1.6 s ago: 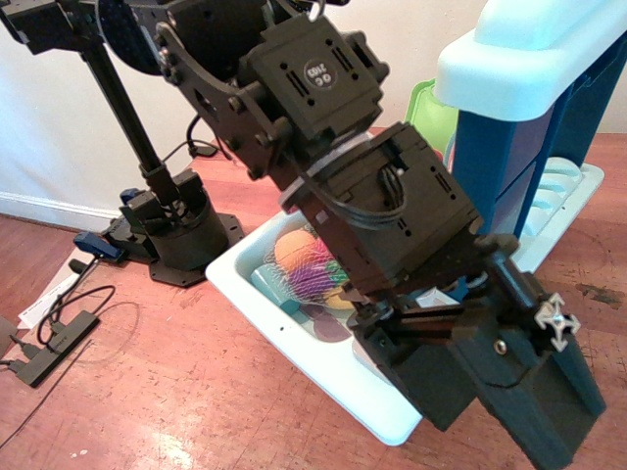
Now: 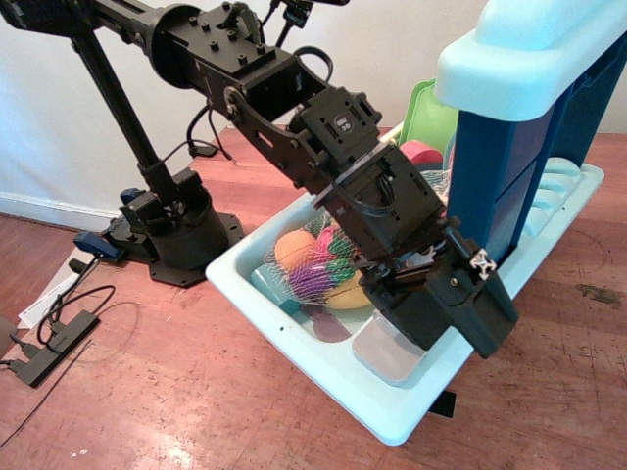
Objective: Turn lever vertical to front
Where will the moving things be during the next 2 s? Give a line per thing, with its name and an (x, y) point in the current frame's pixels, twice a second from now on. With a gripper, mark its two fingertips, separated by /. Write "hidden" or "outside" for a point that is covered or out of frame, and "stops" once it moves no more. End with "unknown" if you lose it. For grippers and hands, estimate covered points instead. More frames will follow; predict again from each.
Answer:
black robot gripper: (437, 340)/(501, 339) (431, 328)/(491, 326) (397, 312)/(444, 309) (381, 311)/(423, 309) (383, 321)/(423, 319)

